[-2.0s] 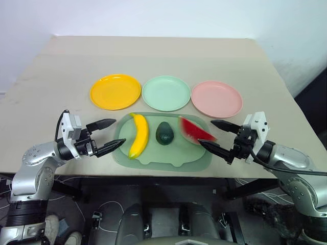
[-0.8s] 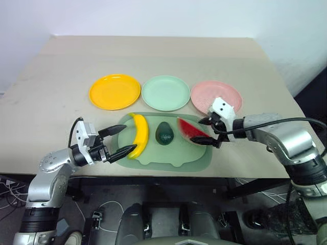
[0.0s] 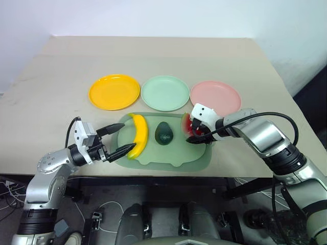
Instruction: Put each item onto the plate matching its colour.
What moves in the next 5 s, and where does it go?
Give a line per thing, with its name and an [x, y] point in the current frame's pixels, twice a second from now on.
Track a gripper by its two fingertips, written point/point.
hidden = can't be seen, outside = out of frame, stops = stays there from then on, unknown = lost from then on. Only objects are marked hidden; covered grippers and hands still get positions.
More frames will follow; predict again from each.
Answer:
red watermelon slice: [194, 127] [202, 91] [217, 93] [218, 95] [218, 95] [218, 95] [218, 95] [218, 95] hidden [218, 95] [218, 95]
dark green avocado: [165, 134] [165, 134] [161, 134] [161, 134] [161, 134] [161, 134] [162, 131] [164, 126] [160, 79] [158, 86] [156, 89]
left gripper: [125, 125]/[136, 143] [124, 123]/[135, 142] [122, 123]/[134, 141] [120, 124]/[132, 142] [121, 120]/[133, 139] [119, 120]/[130, 139] [119, 121]/[130, 140] [119, 121]/[130, 140] [119, 121]/[130, 140] [117, 122]/[130, 140] [114, 120]/[128, 139]
right gripper: [193, 127]/[186, 140] [199, 95]/[190, 105] [211, 93]/[207, 101] [212, 83]/[204, 94] [210, 80]/[193, 92] [175, 122]/[160, 132] [169, 129]/[156, 135] [168, 128]/[157, 134] [163, 83]/[154, 90] [160, 87]/[151, 93] [162, 77]/[146, 86]

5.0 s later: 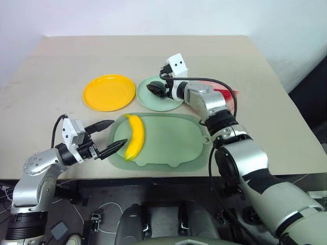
yellow banana: [136, 137] [136, 137] [138, 137] [139, 136] [140, 136] [141, 136] [151, 124] hidden hidden [108, 91] [109, 91]
left gripper: [114, 120]/[128, 139] [107, 114]/[124, 131] [116, 116]/[137, 128] [125, 119]/[148, 128] [128, 122]/[151, 128] [133, 125]/[152, 127] [151, 116]/[164, 120] [125, 95]/[140, 97] [102, 86]/[117, 87] [96, 85]/[122, 84] [110, 100]/[138, 103]
right gripper: [162, 77]/[146, 86] [177, 92]/[161, 107] [178, 109]/[165, 128] [182, 113]/[170, 133] [187, 111]/[174, 130] [192, 110]/[178, 128] [192, 111]/[179, 129] [187, 107]/[174, 125] [184, 107]/[171, 124] [185, 105]/[172, 123] [192, 104]/[177, 120]

